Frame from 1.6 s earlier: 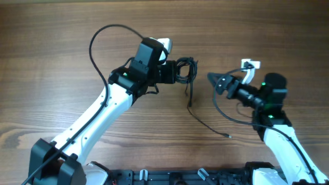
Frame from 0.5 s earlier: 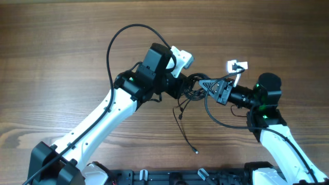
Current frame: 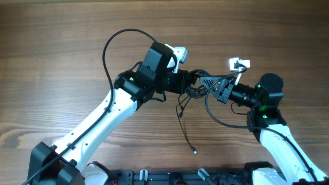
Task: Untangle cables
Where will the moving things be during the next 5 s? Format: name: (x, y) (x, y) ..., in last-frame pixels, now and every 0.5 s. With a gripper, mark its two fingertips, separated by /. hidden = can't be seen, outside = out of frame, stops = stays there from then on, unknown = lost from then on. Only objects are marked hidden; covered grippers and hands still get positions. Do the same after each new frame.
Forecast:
thick black cable: (194, 90) (186, 77) (183, 66) (186, 60) (189, 59) (196, 66) (199, 70) (199, 72) (183, 61) (181, 67) (187, 71)
thin black cable: (195, 87) (188, 74) (185, 62) (188, 57) (190, 57) (199, 62) (203, 66) (203, 68) (186, 58) (184, 64) (192, 67)
robot's left gripper: (191, 80)/(191, 80) (179, 63)/(179, 63) (172, 55)/(172, 55) (184, 53)/(184, 53) (176, 51)/(176, 51) (192, 58)/(192, 59) (195, 58)/(196, 58) (194, 68)/(194, 68) (169, 51)/(169, 51) (175, 61)/(175, 61) (182, 67)/(182, 67)
robot's right gripper: (201, 79)/(201, 78) (211, 72)/(218, 68) (194, 84)/(203, 79) (180, 82)/(190, 75) (187, 84)/(187, 84) (193, 79)/(194, 79) (191, 83)/(191, 83) (190, 79)/(194, 79) (216, 68)/(224, 69) (201, 70)/(213, 64) (203, 67)/(215, 61)

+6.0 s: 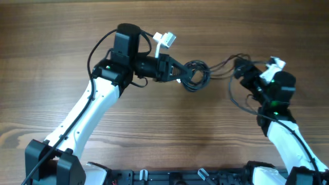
thick black cable: (198, 75) (190, 65) (190, 67) (195, 74) (194, 77) (198, 80) (198, 78) (196, 76) (191, 72) (198, 77) (200, 82)
thin black cable: (208, 71) (197, 63) (196, 65) (200, 71) (199, 73) (202, 77) (200, 78) (197, 77) (193, 73) (199, 77) (202, 82)
robot's left gripper: (191, 74)/(191, 74) (180, 60)/(180, 60) (192, 74)/(192, 74) (194, 74)/(194, 74) (189, 75)/(189, 75) (197, 77)/(197, 77) (190, 67)/(190, 67) (187, 67)/(187, 67) (187, 67)/(187, 67) (195, 74)/(195, 74) (203, 83)/(203, 83)
robot's right gripper: (235, 60)/(246, 69) (224, 67)/(235, 71) (222, 68)/(224, 69) (204, 78)/(208, 81) (213, 69)/(216, 70) (202, 77)/(202, 77) (197, 80)/(199, 79) (200, 80)/(207, 75) (201, 76)/(208, 71) (203, 72)/(211, 68) (195, 72)/(201, 66)

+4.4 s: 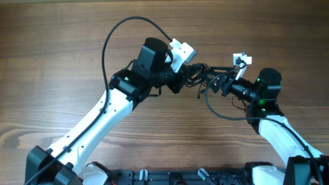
thick black cable: (197, 76) (200, 81) (196, 79) (214, 71) (215, 69) (214, 71) (212, 72) (211, 73) (207, 71) (199, 70) (201, 80)
thin black cable: (199, 76) (201, 81) (198, 80) (213, 70) (214, 68) (213, 69) (212, 70) (211, 71) (206, 69) (198, 67) (200, 77)
robot's left gripper: (194, 72)/(194, 73) (201, 81)/(201, 81) (189, 74)/(189, 74) (167, 59)/(175, 64) (189, 69)/(207, 81) (191, 70)/(208, 67) (193, 70)/(200, 69) (190, 71)/(204, 68) (201, 71)/(201, 71) (187, 59)/(188, 59) (191, 70)/(191, 70)
robot's right gripper: (203, 72)/(211, 69) (194, 74)/(204, 66) (200, 74)/(201, 74) (218, 68)/(218, 68) (219, 66)/(219, 66) (212, 68)/(212, 68) (211, 68)/(211, 68) (211, 68)/(211, 68) (211, 69)/(211, 69) (216, 68)/(224, 60) (197, 70)/(198, 69)

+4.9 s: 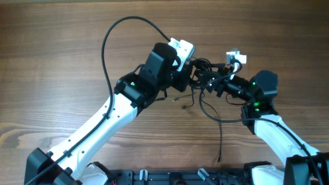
thick black cable: (201, 79) (199, 82) (198, 83) (194, 79) (197, 80) (199, 83) (197, 88) (196, 93) (196, 93) (196, 93) (191, 90)
thin black cable: (200, 76) (199, 79) (197, 80) (193, 75) (196, 76) (198, 79) (195, 84) (193, 90) (193, 90) (193, 90) (188, 87)
robot's left gripper: (191, 68)/(191, 68) (190, 66)/(190, 66) (191, 74)/(192, 74) (171, 62)/(171, 62) (181, 68)/(181, 68) (190, 74)/(190, 74) (144, 47)/(147, 47) (145, 53)/(169, 51) (170, 79)/(185, 74) (176, 83)/(185, 85) (180, 88)/(180, 88)
robot's right gripper: (196, 71)/(200, 67) (198, 80)/(198, 79) (208, 77)/(209, 72) (210, 71)/(215, 70) (191, 75)/(196, 72) (202, 73)/(203, 73) (225, 70)/(227, 70) (219, 63)/(233, 73) (212, 64)/(229, 73) (216, 69)/(234, 81) (216, 70)/(234, 82)

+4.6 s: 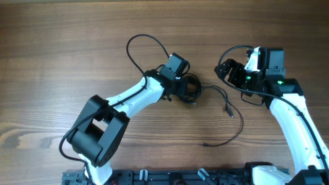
thick black cable: (196, 93) (189, 89) (183, 85) (180, 80) (182, 73) (190, 65) (187, 63) (185, 71) (184, 79) stops
thin black cable: (193, 90) (187, 86) (181, 82) (179, 77) (181, 70) (189, 55) (189, 55) (189, 63) (189, 71) stops
robot's left gripper: (175, 85)/(183, 87) (177, 87)/(177, 87) (176, 52)/(176, 53) (184, 39)/(184, 39) (182, 38)/(182, 38) (167, 53)/(189, 57) (170, 56)/(187, 47) (166, 50)/(188, 37) (166, 60)/(182, 52) (162, 61)/(181, 53) (161, 67)/(183, 59)
robot's right gripper: (216, 69)/(234, 81) (216, 72)/(234, 84) (207, 76)/(224, 80) (193, 70)/(209, 65) (183, 54)/(183, 54) (198, 41)/(198, 41) (197, 46)/(197, 46) (193, 50)/(193, 50) (190, 56)/(190, 56) (205, 66)/(215, 72) (196, 58)/(204, 60)

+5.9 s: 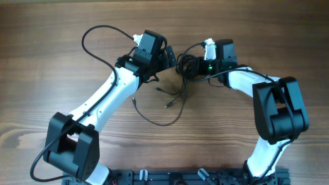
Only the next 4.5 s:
thick black cable: (184, 77) (193, 83) (193, 95) (189, 99) (181, 104) (180, 97) (176, 89) (172, 83) (166, 82) (159, 81)
thin black cable: (186, 70) (197, 75) (196, 87) (191, 92) (184, 95) (186, 87) (192, 76) (199, 67) (207, 67) (226, 62)
robot's left gripper: (150, 64)/(173, 57) (155, 63)/(178, 59) (145, 58)/(167, 52) (147, 65)/(169, 61) (154, 66)/(175, 67) (169, 74)/(185, 83) (173, 95)/(177, 97) (145, 85)/(152, 86) (131, 85)/(148, 83) (110, 87)/(125, 84)
robot's right gripper: (191, 64)/(191, 64) (201, 57)/(201, 57) (200, 71)/(200, 71) (189, 81)/(189, 80) (190, 79)/(190, 79) (187, 73)/(187, 72) (188, 58)/(188, 58) (226, 47)/(226, 47) (236, 59)/(236, 59) (248, 64)/(250, 66)

